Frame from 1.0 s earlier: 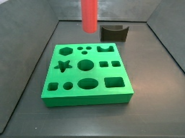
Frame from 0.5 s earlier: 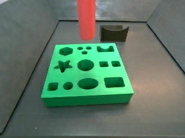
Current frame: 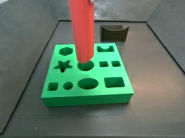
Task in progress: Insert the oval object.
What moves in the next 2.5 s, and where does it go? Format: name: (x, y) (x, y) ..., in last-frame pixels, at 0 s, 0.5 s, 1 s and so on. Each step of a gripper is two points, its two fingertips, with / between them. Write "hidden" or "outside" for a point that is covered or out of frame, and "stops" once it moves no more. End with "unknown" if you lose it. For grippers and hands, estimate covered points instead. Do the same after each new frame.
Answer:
red oval peg: (83, 27) (79, 42) (77, 53) (80, 57) (86, 58) (89, 59)
gripper: (92, 1)/outside (87, 33)/(74, 26) (82, 49)/(76, 39) (79, 54)/(80, 43) (85, 54)/(87, 43) (93, 62)/(94, 51)

